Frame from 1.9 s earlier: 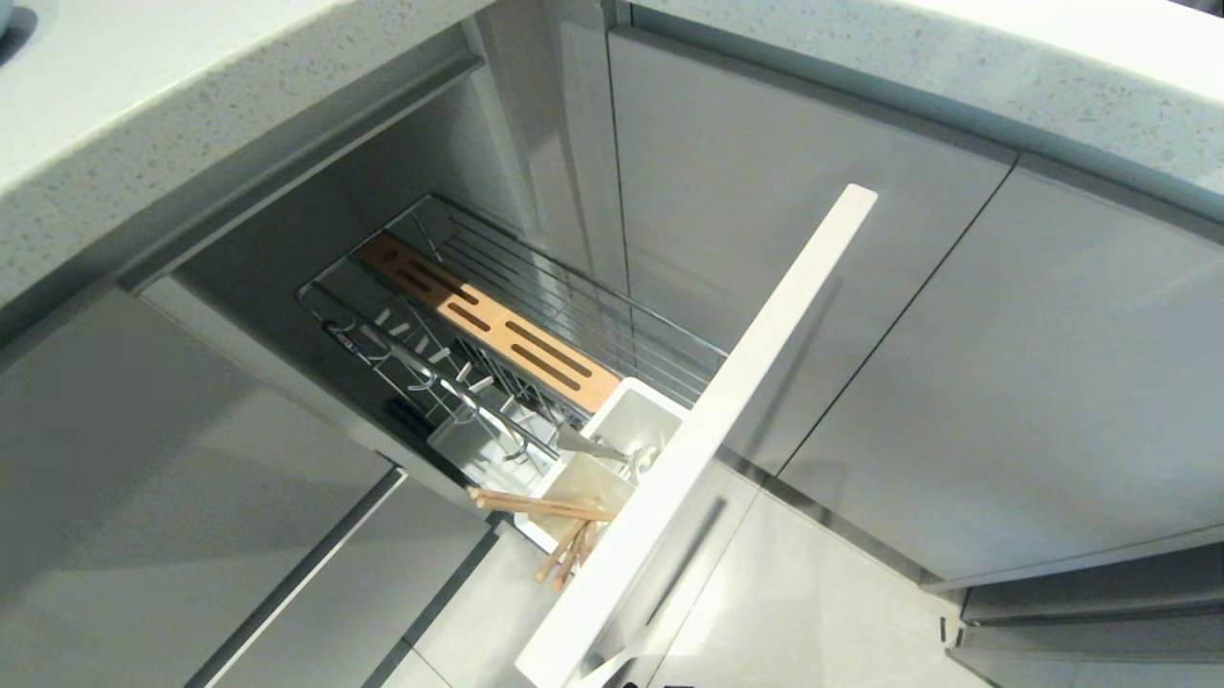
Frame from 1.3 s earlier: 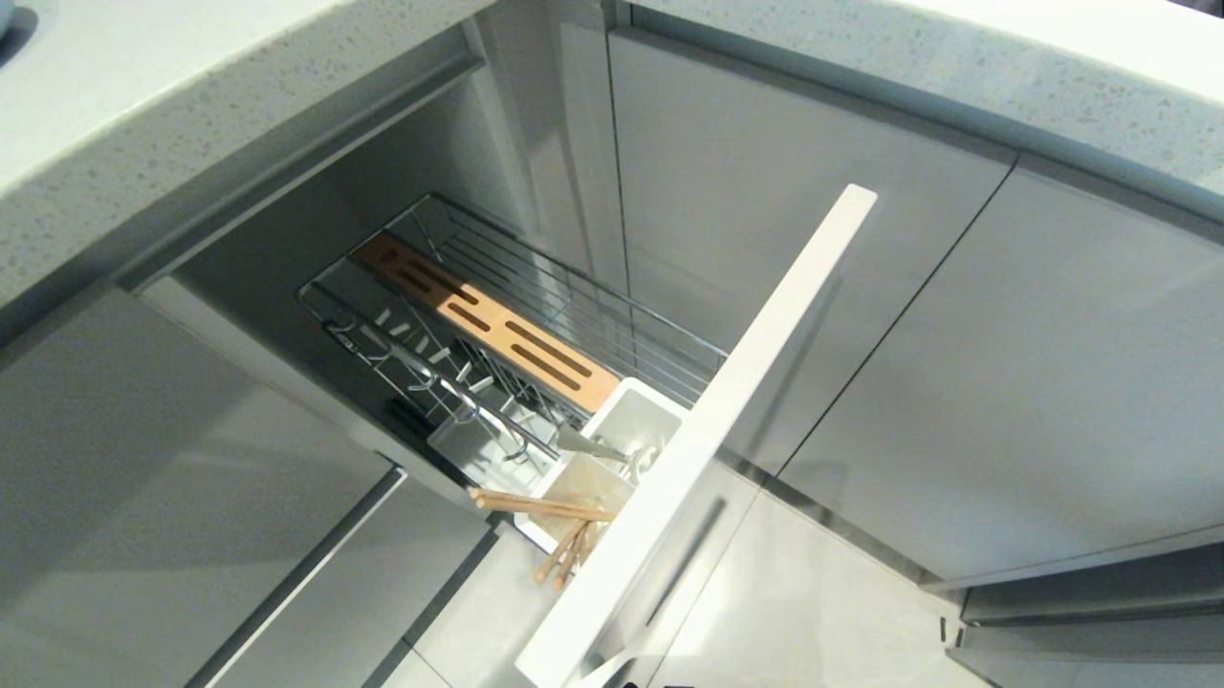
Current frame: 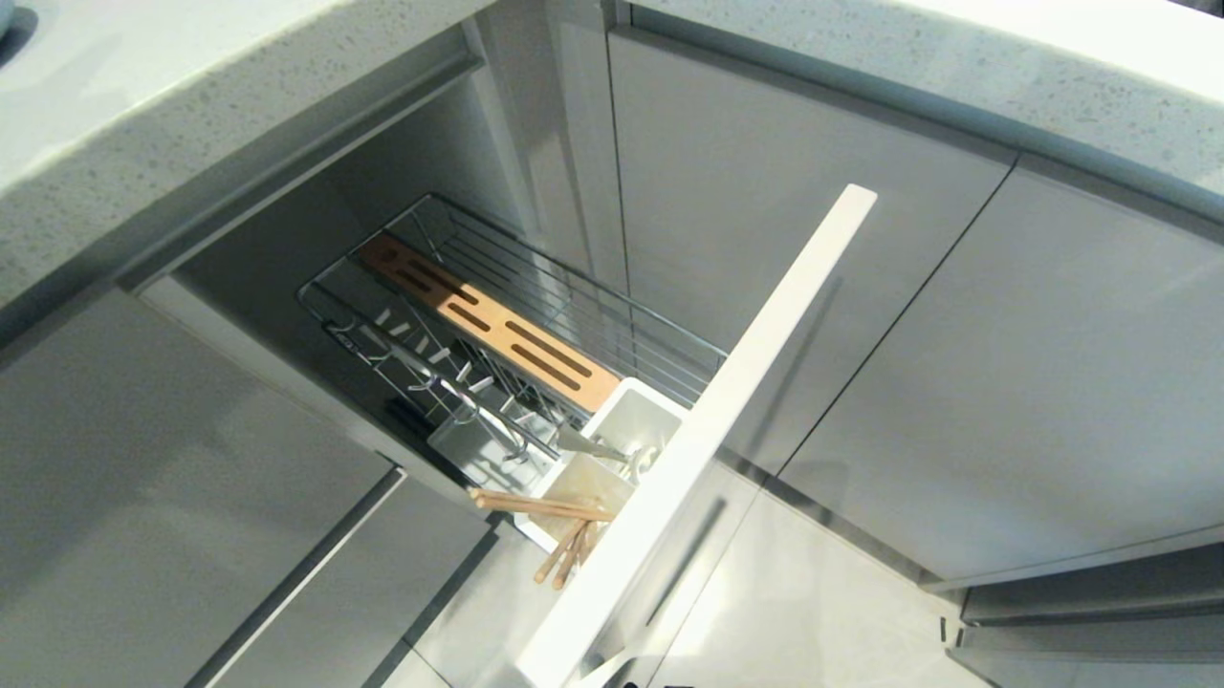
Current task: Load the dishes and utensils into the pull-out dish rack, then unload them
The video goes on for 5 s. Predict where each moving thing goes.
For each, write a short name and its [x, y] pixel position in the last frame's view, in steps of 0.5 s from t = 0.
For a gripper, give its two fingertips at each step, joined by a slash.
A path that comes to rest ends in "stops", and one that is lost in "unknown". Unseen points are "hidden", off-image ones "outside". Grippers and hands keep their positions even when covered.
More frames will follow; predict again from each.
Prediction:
pull-out dish rack drawer: [583, 407] [583, 407] [583, 407] [583, 407] [583, 407] [584, 407] [590, 412] [625, 435] [653, 452] stops
wooden chopstick: [545, 506] [545, 506] [545, 506] [545, 506] [545, 506] [545, 507] [551, 511] [583, 534] [607, 552] stops
robot's left gripper: outside outside [486, 124]/[489, 123] [529, 258]/[531, 258] [614, 370]/[617, 371] [660, 388]/[663, 388] [712, 413]/[715, 413] [757, 449]/[760, 449] [767, 462]/[770, 463] [677, 440]/[679, 440] [576, 468]/[606, 473]

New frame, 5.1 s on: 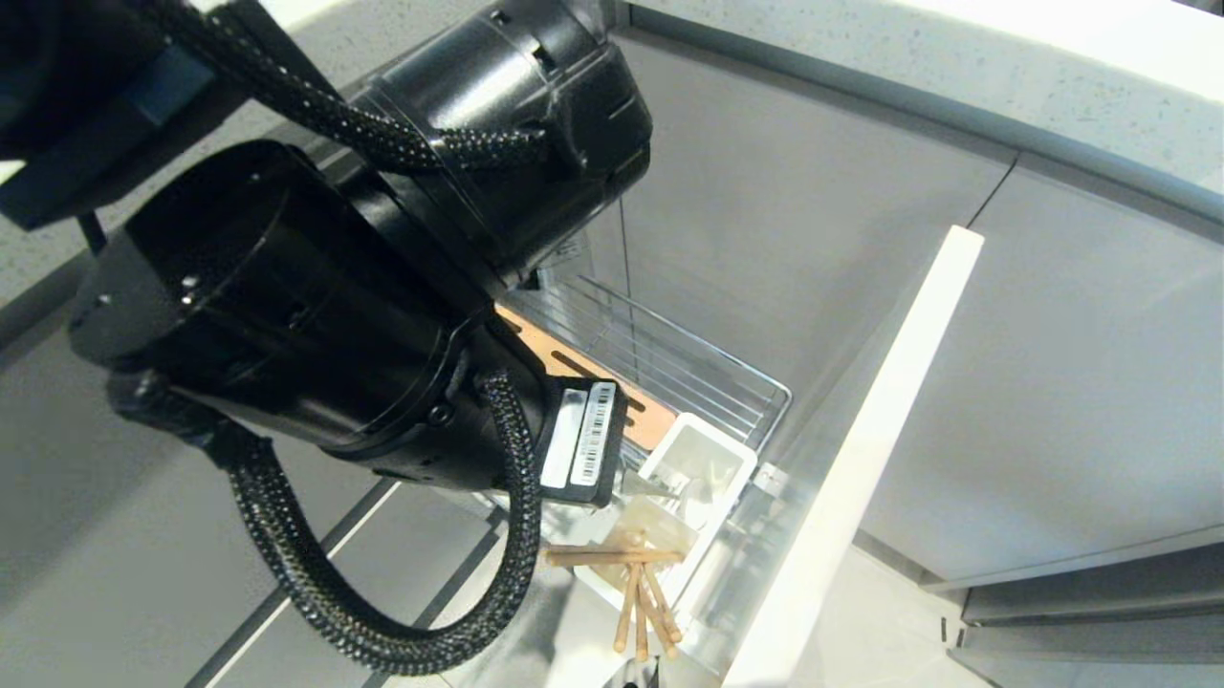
robot's left gripper: [549, 478]/[607, 488] [496, 546]/[614, 564] [477, 556]/[606, 579] [506, 572]/[633, 591] [499, 581]/[625, 605] [487, 595]/[609, 628] [495, 595]/[613, 623] [525, 588]/[640, 608] [537, 593]/[623, 608] [575, 602]/[584, 604] [581, 606]/[590, 607]

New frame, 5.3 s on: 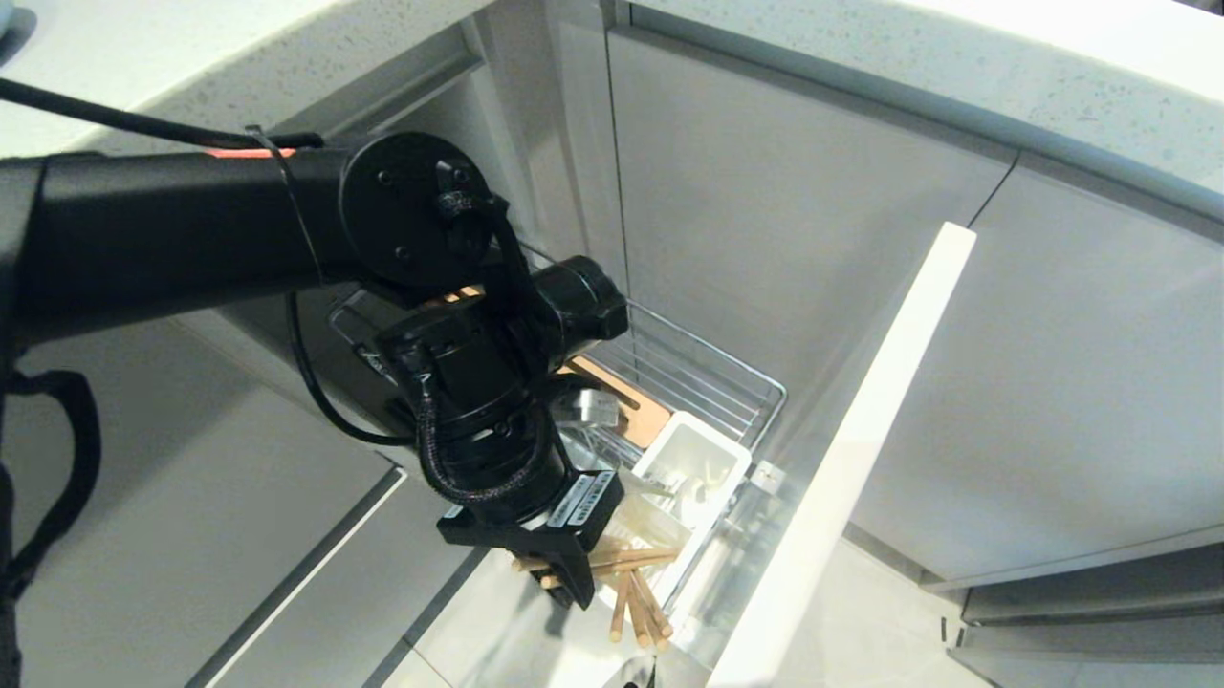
wooden chopstick: [593, 558] [570, 571] [541, 573] [505, 562] [469, 537] [354, 393] hidden hidden hidden hidden hidden
robot's left gripper: [575, 612]/[585, 614] [542, 633]/[552, 636] [517, 642]/[527, 646] [479, 633]/[489, 639] [426, 623]/[436, 630] [353, 511]/[362, 517] [136, 185]/[134, 174] outside stops

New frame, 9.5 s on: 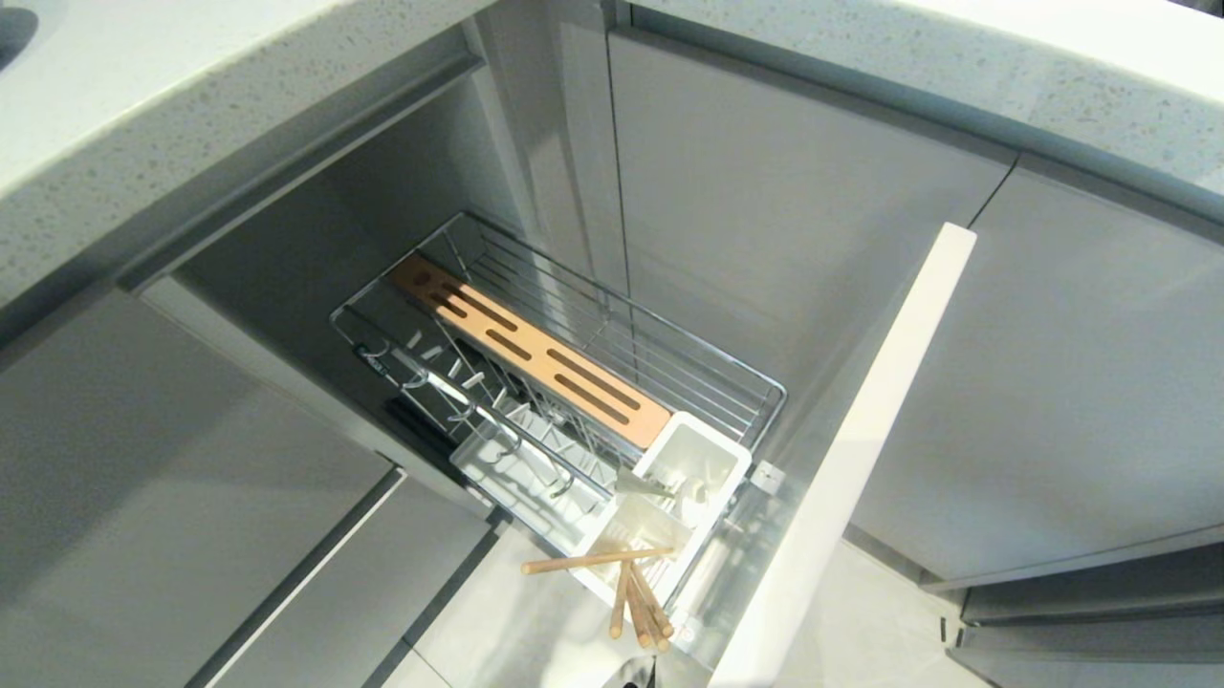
robot's left gripper: outside outside outside outside outside outside outside outside [234, 207]/[235, 206] [345, 406]/[346, 406] [448, 500]/[451, 501]

